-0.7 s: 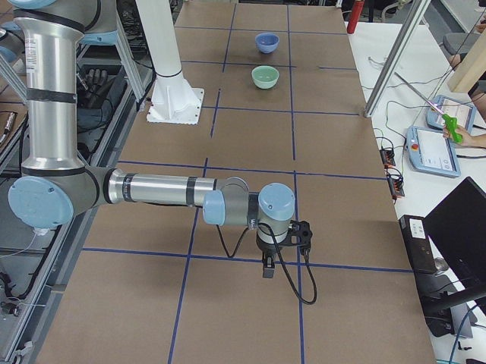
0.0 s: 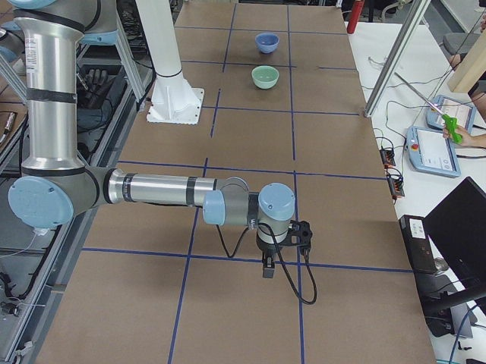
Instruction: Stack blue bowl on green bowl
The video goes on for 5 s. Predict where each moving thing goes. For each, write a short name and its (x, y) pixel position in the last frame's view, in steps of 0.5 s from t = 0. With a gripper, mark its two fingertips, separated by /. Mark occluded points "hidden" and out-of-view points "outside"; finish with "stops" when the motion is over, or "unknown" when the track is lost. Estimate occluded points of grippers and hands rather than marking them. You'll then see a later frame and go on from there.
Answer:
blue bowl: (267, 42) (267, 42) (267, 42) (267, 42) (267, 42) (268, 39) (273, 25) (278, 11) (279, 13) (275, 33) (272, 53)
right gripper: outside outside (275, 23)/(275, 19) (271, 29)/(271, 26) (268, 36)/(268, 33) (266, 41)/(266, 38) outside outside outside outside (267, 55)/(267, 53)

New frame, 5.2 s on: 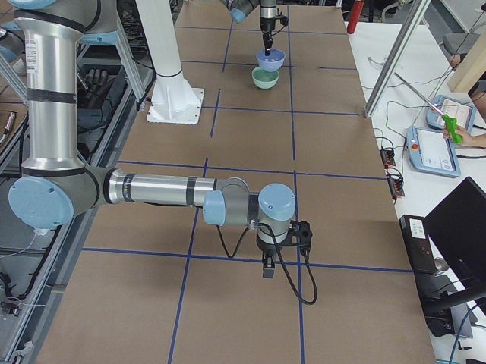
blue bowl: (270, 59) (269, 61) (267, 65) (265, 73) stops
right gripper: (267, 55)/(267, 53) (266, 57)/(266, 55) (264, 60)/(264, 57) (263, 62)/(263, 57) (267, 54)/(267, 49) (277, 36)/(277, 32) (286, 21)/(286, 17) outside outside outside outside

